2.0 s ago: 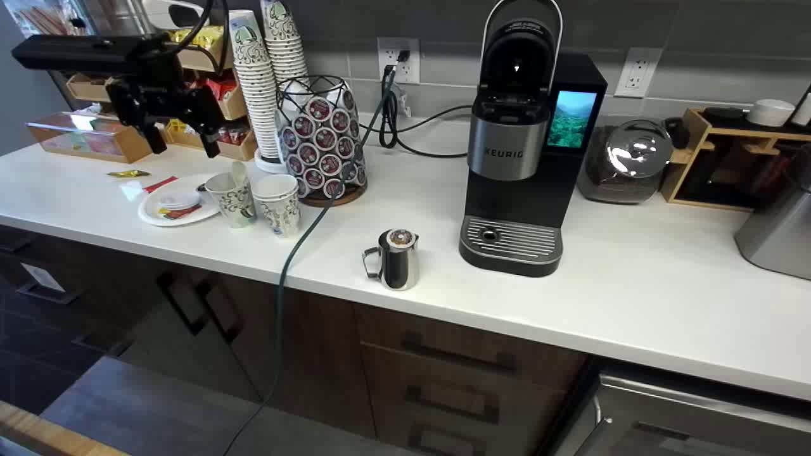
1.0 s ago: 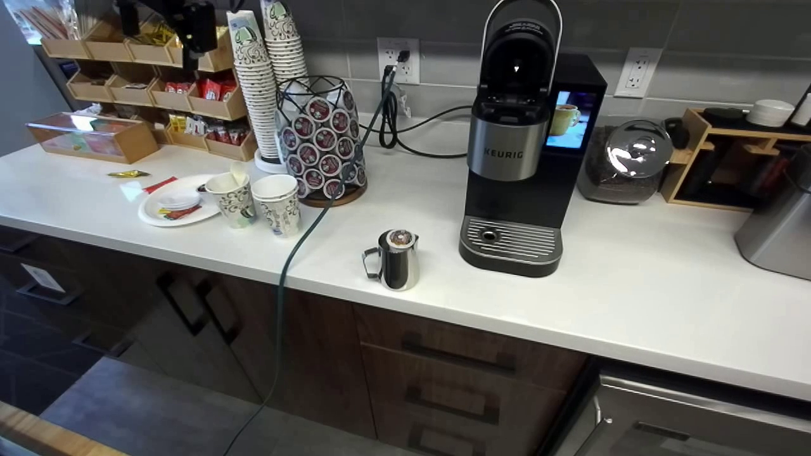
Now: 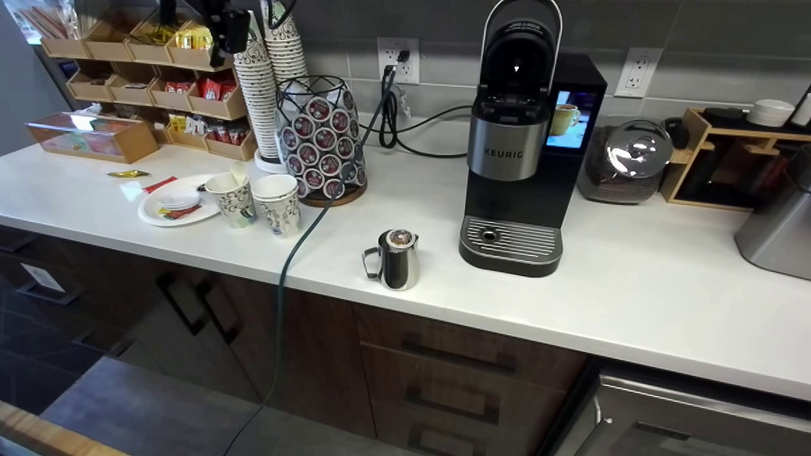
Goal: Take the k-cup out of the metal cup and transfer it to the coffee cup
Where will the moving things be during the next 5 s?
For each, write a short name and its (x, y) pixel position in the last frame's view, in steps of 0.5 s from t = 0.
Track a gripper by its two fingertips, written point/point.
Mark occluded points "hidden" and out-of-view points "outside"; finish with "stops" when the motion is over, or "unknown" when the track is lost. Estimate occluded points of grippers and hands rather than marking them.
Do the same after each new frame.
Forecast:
gripper: (215, 67)/(168, 28) (284, 77)/(242, 48) (383, 144)/(345, 127) (393, 208)/(364, 197) (386, 222)/(359, 209) (333, 257)/(319, 230) (348, 259)/(341, 228) (351, 267)/(346, 237) (346, 264)/(340, 235) (376, 268)/(365, 239) (385, 274)/(371, 248)

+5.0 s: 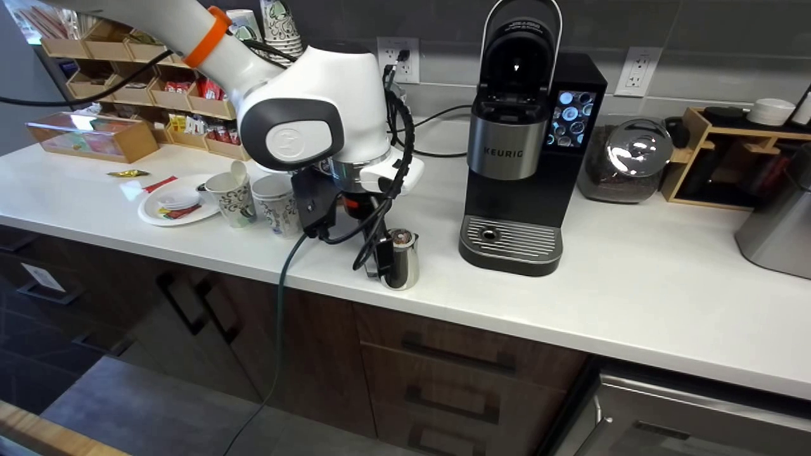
steel pitcher cup: (397, 260) (404, 257) (411, 254) (394, 238) (358, 217) (327, 206) (286, 194) (235, 178) (231, 149) (251, 140) (272, 139)
k-cup coffee pod: (400, 241) (406, 239) (412, 236) (393, 217) (369, 199) hidden hidden hidden hidden hidden hidden
gripper: (385, 274)/(371, 248) (388, 271)/(380, 256) (393, 266)/(390, 260) (377, 245)/(372, 241) (334, 218)/(327, 217) (305, 206)/(297, 206) (281, 195)/(273, 197) (211, 171)/(202, 174) (222, 144)/(214, 150) (238, 122)/(233, 130) (267, 129)/(264, 137)

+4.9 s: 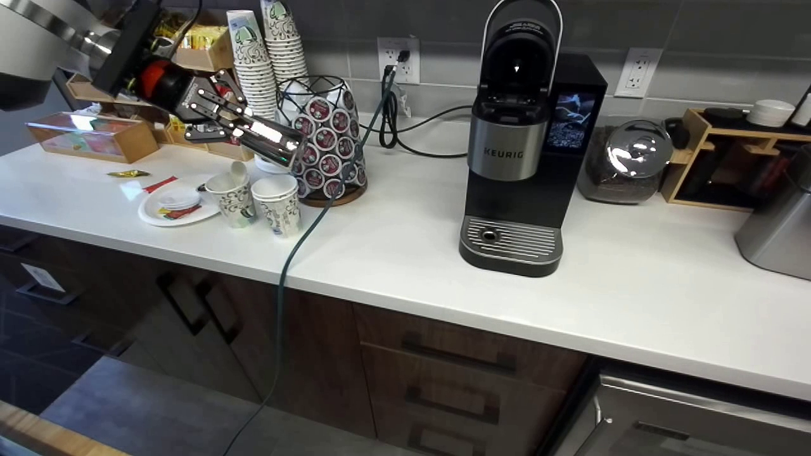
steel pitcher cup: (271, 139) (279, 140) (286, 141) (286, 141) (286, 141) (282, 142) (279, 142) (280, 140) (281, 139) (289, 138) (292, 133)
gripper: (265, 127)/(261, 135) (275, 129)/(272, 137) (275, 122)/(274, 130) (276, 122)/(274, 129) (276, 122)/(274, 130) (273, 123)/(271, 130) (253, 126)/(252, 134) (244, 122)/(243, 130) (254, 121)/(253, 128) (276, 127)/(274, 134) (271, 118)/(270, 125)

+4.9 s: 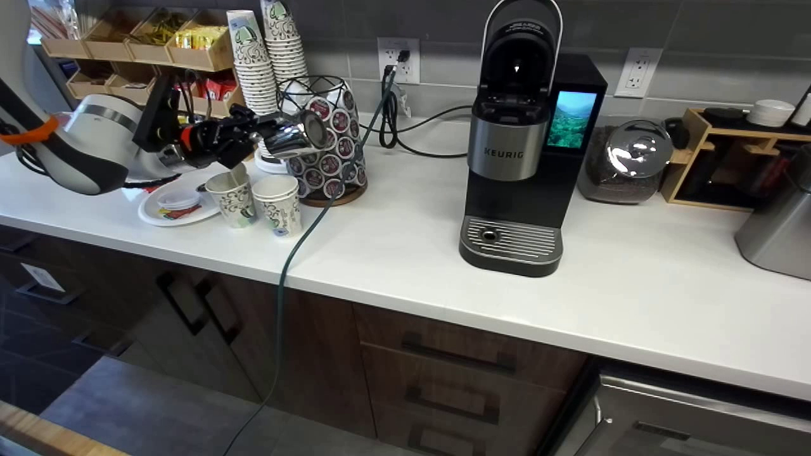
steel pitcher cup: (293, 134) (290, 126) (283, 123) (281, 126) (332, 122) (363, 121) (331, 157) (299, 179) (302, 182) (320, 185) (325, 186)
gripper: (273, 120)/(271, 127) (265, 111)/(265, 118) (254, 109)/(253, 115) (254, 114)/(253, 120) (321, 96)/(320, 102) (367, 92)/(365, 99) (373, 143)/(368, 148) (317, 159)/(308, 162) (313, 164)/(303, 166) (337, 176)/(326, 177) (329, 183)/(318, 181)

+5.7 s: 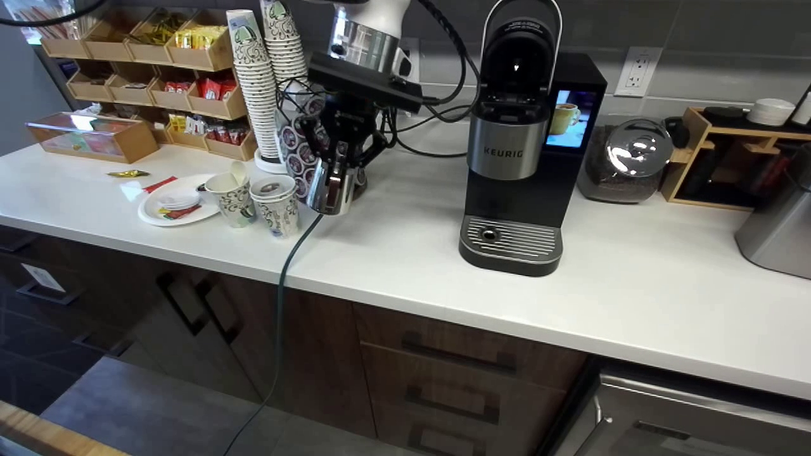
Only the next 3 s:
steel pitcher cup: (332, 187) (368, 202) (383, 209) (370, 223) (366, 221) (362, 226) (362, 229)
gripper: (339, 189)/(329, 187) (369, 207)/(360, 206) (379, 217)/(371, 217) (366, 229)/(359, 229) (360, 228)/(353, 228) (357, 233)/(350, 233) (357, 239)/(347, 238)

